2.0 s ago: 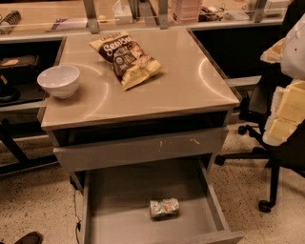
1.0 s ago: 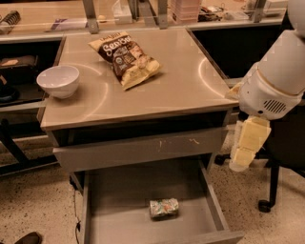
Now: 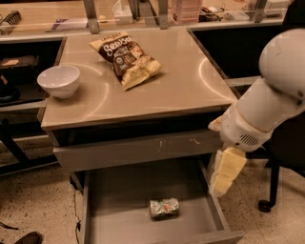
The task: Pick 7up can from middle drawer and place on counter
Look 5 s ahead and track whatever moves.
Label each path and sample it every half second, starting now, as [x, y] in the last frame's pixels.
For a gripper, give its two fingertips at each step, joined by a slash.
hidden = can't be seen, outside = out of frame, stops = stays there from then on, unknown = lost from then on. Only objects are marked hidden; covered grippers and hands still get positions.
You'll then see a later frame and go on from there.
robot gripper: [217, 194]/[213, 189] [207, 201]/[204, 195] [197, 208]/[195, 202] [194, 215]/[194, 207] [191, 218]/[191, 210] [189, 219]/[189, 210] [182, 219]/[181, 210] [171, 219]/[171, 211] [166, 223]/[166, 207] [164, 227]/[165, 203] [163, 228]/[165, 202]

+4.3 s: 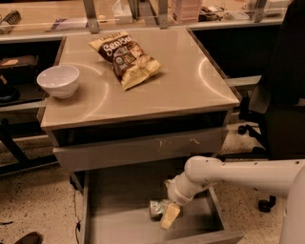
silver-green 7up can: [164, 208] [164, 208] [164, 208] [164, 208] [163, 211] [162, 211] [165, 209] [170, 206] [178, 198] [186, 182] [201, 156]
robot gripper: [164, 227]/[165, 204] [164, 228]/[165, 203] [163, 228]/[165, 202] [162, 228]/[164, 201] [161, 221]/[163, 202] [161, 220]/[163, 202] [163, 218]/[165, 201] [168, 217]/[170, 199] [175, 209]/[177, 192] [182, 193]/[184, 177] [195, 168]/[199, 151]

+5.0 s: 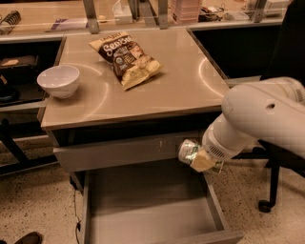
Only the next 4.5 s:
silver-green 7up can: [201, 156] [212, 132] [218, 111] [218, 94] [210, 80] [198, 78] [193, 77] stops
robot gripper: [195, 168]/[199, 151] [205, 144]/[209, 127] [211, 121]/[215, 105] [211, 102]/[215, 86] [203, 88]/[208, 72] [192, 86]/[197, 71] [188, 85]/[192, 70] [186, 84]/[191, 69] [186, 86]/[191, 67] [185, 88]/[192, 66]

